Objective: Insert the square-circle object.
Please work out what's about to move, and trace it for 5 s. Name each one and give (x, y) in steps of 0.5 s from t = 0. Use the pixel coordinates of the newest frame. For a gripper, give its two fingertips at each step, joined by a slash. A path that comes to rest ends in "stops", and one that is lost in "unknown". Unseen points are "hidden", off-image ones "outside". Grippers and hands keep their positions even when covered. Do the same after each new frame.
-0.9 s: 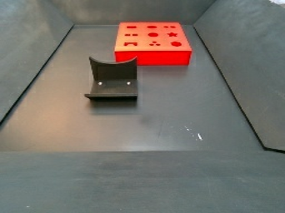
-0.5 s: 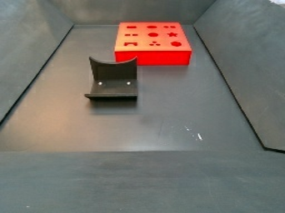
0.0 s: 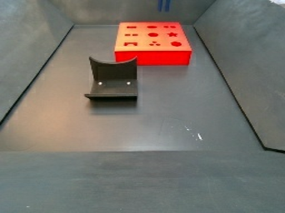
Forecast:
blue two-pronged square-circle peg: (164, 2) (168, 6) (171, 9) (172, 10) (172, 11) (172, 12) (170, 16) (170, 18) stops
robot gripper: outside (162, 2)/(177, 3) (164, 5)/(179, 6) (165, 8)/(180, 8) (166, 9)/(180, 9) (165, 10)/(180, 10) (163, 16)/(178, 16) (163, 20)/(177, 20) (163, 22)/(177, 22) stops

